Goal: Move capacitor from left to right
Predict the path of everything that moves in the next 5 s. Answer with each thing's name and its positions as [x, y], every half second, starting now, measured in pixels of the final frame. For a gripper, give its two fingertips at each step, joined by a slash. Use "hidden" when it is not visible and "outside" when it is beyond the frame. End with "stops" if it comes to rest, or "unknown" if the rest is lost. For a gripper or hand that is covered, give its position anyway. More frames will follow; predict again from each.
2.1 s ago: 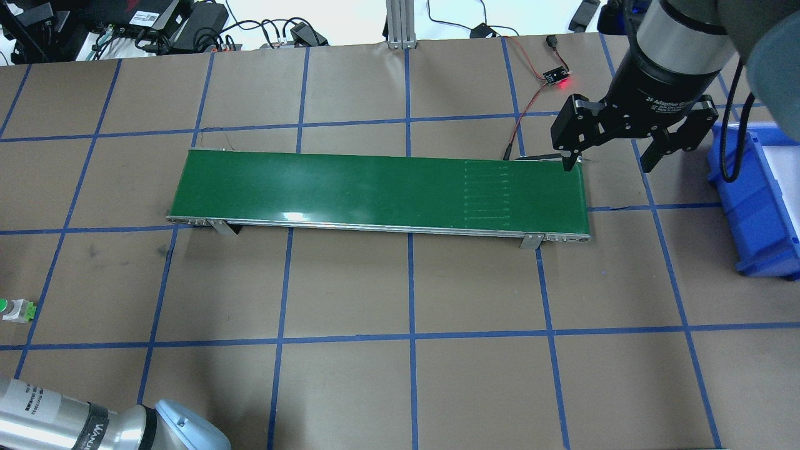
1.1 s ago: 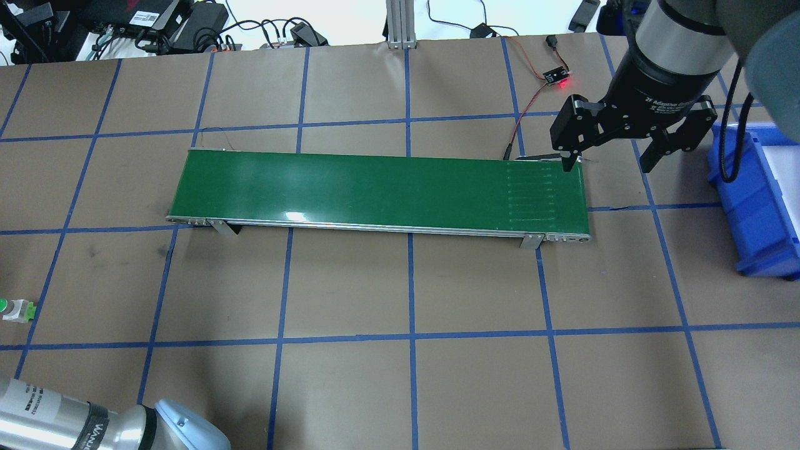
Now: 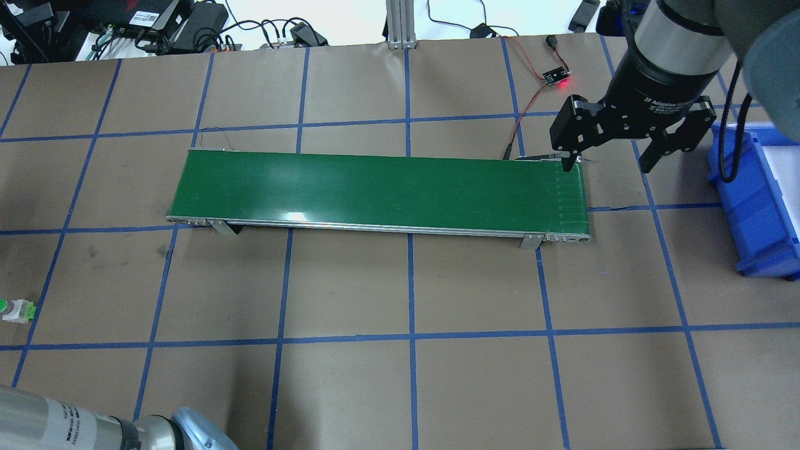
dark cylindrical capacitor: hidden hidden [121, 146] [154, 157] [193, 170] [203, 173] [220, 175] [241, 178] [262, 179] [282, 180] [304, 181]
robot's left gripper: outside [16, 156]/[35, 156] [105, 137]/[122, 139] [170, 167]/[187, 168] [191, 168]/[207, 168] [199, 173]/[214, 173] [210, 173]/[230, 171] [222, 161]/[267, 157] [211, 155]/[266, 149] [203, 146]/[269, 138] [185, 144]/[255, 134]
robot's right gripper: [567, 166]/[639, 167] [568, 166]/[639, 167] [570, 166]/[642, 166] [572, 162]/[644, 163] [582, 160]/[655, 160] [582, 166]/[653, 168] [577, 170]/[643, 163] [547, 176]/[602, 174] [530, 169]/[576, 174] [527, 177]/[569, 182] [528, 178]/[570, 183]

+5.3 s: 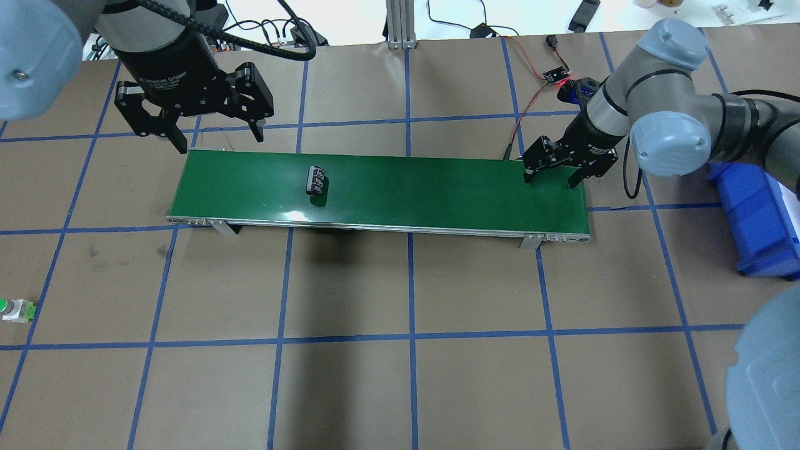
dark cylindrical capacitor: [316, 181] [337, 181] [357, 183] [377, 183] [399, 184] [420, 185] [443, 186] [467, 186] [490, 186] [511, 188] [534, 189]
robot's right gripper: [528, 179]/[570, 183] [528, 179]/[570, 183] [528, 179]/[569, 184] [528, 179]/[569, 184] [527, 179]/[568, 184] [527, 180]/[568, 185] [527, 180]/[568, 185] [526, 179]/[567, 185] [523, 177]/[564, 184] [516, 177]/[558, 187] [514, 184]/[549, 192]

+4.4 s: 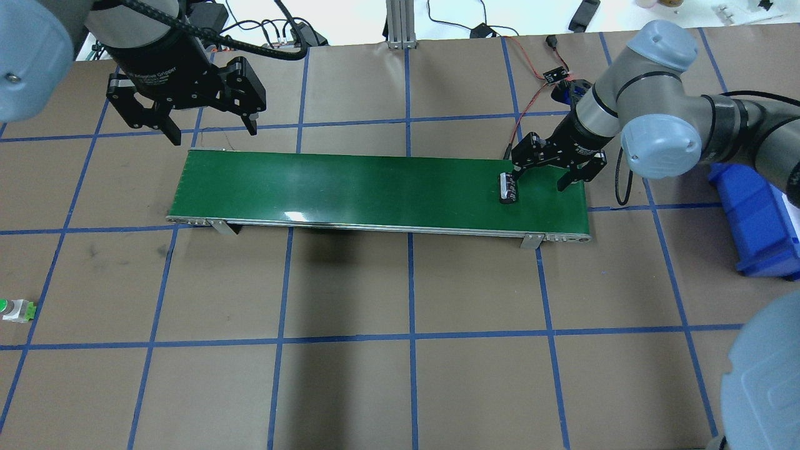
dark cylindrical capacitor: [508, 188] [530, 189] [548, 189] [642, 163] [765, 148] [797, 172] [795, 195] stops
robot's right gripper: [517, 176]/[559, 186] [512, 182]/[550, 191] [533, 190]/[552, 192] [599, 152]/[617, 150] [752, 145]/[770, 139] outside [795, 195]/outside outside [702, 139]/[754, 115] [569, 139]/[632, 125] [534, 144]/[599, 134]

